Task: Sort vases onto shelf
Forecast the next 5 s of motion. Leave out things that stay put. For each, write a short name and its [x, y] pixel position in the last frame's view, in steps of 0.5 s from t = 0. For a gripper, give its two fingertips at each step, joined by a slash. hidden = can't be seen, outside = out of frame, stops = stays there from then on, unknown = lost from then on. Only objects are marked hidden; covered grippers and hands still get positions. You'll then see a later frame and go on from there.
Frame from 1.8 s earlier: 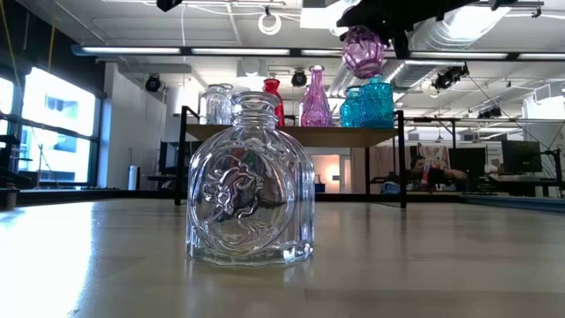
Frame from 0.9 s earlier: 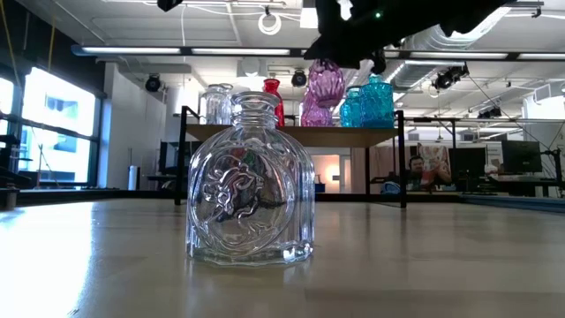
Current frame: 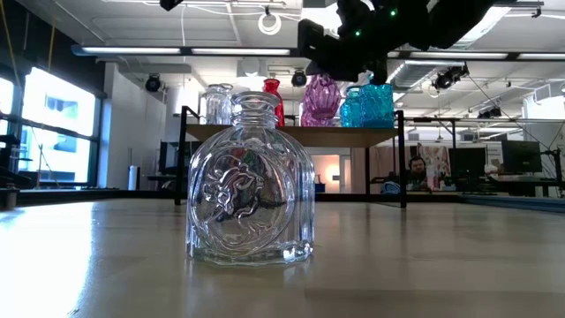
robot's right gripper: [308, 72]/[316, 75] [305, 76]/[313, 79] [304, 78]/[311, 80] [305, 79]/[313, 81] [305, 84]/[313, 87] [308, 85]/[316, 88] [308, 86]/[316, 88] [306, 87]/[318, 90] stops

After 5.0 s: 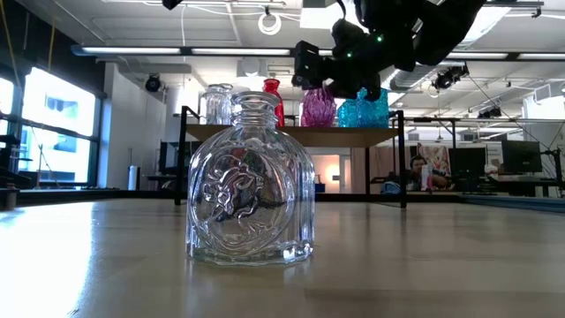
robot's right gripper: [303, 88]/[319, 93] [301, 81]/[317, 86] [302, 77]/[318, 82] [302, 70]/[318, 75] [304, 56]/[320, 61] [307, 21]/[322, 26] [297, 33]/[311, 40] [305, 68]/[319, 75] [304, 86]/[319, 93] [306, 94]/[320, 100] [306, 95]/[321, 101]

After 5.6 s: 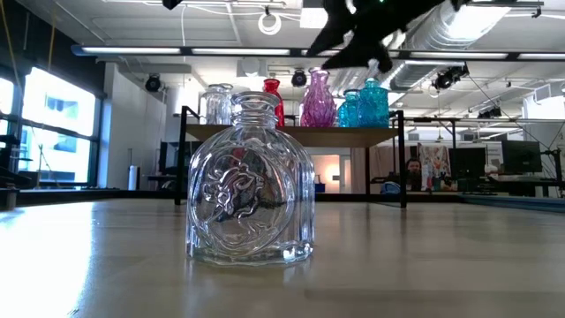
robot's right gripper: [307, 58]/[320, 69] [336, 28]/[345, 50] [409, 9]/[413, 44] [519, 10]/[518, 50] outside outside outside outside outside outside outside

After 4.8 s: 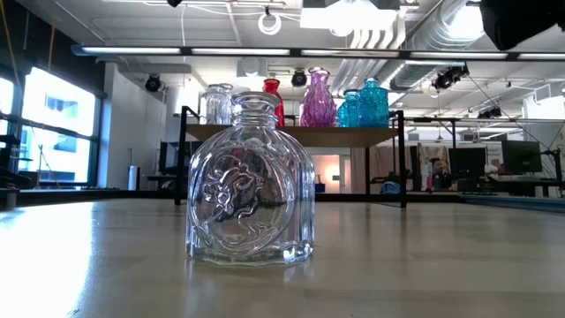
red teardrop vase: hidden hidden [471, 76] [406, 66] [366, 66] [342, 64] [326, 60] [325, 61] [326, 58] [328, 55] [317, 48]
robot's left gripper: outside outside [233, 6]/outside [245, 2]/outside outside outside outside outside outside outside [292, 14]/outside
robot's right gripper: outside [525, 32]/[525, 32] [469, 39]/[469, 39] [423, 41]/[423, 41] [379, 36]/[379, 36] [359, 37]/[359, 37] [345, 33]/[345, 33] [344, 35]/[344, 35] [346, 31]/[346, 31] [348, 29]/[348, 29] [339, 24]/[339, 24]

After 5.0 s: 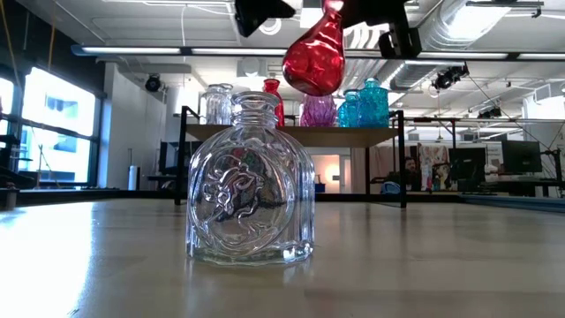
red teardrop vase: [317, 48] [311, 48] [299, 43] [287, 31] [285, 27] [284, 25] [282, 26] [236, 17] [223, 8] [216, 2] [242, 13]
robot's left gripper: [292, 14]/outside [310, 25]/[310, 0] [311, 28]/[311, 5] [316, 21]/outside [314, 19]/[315, 4] [315, 14]/outside [311, 16]/[310, 1] [270, 10]/outside outside outside outside
robot's right gripper: [339, 24]/[339, 24] [337, 28]/[337, 28] [324, 22]/[324, 22] [311, 9]/[311, 9] [311, 10]/[311, 10] [312, 8]/[312, 8] outside/[310, 11] outside outside outside outside

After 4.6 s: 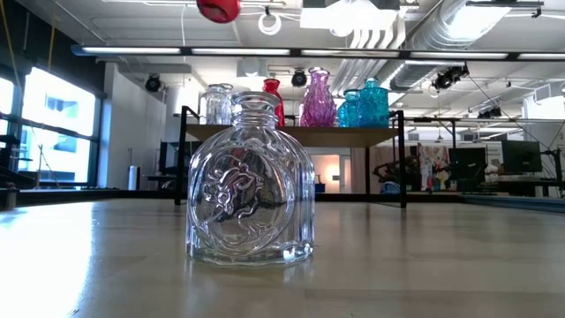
red teardrop vase: [219, 4] [247, 15] [274, 42] [271, 61] [265, 69] [267, 78] [275, 84] [273, 90] [270, 94] stops
robot's left gripper: outside outside [282, 27]/[287, 19] [287, 47]/[292, 39] [271, 48]/[276, 40] [275, 64]/[281, 58] [279, 73]/[285, 67] [276, 78]/[282, 73] [275, 80]/[281, 76] stops

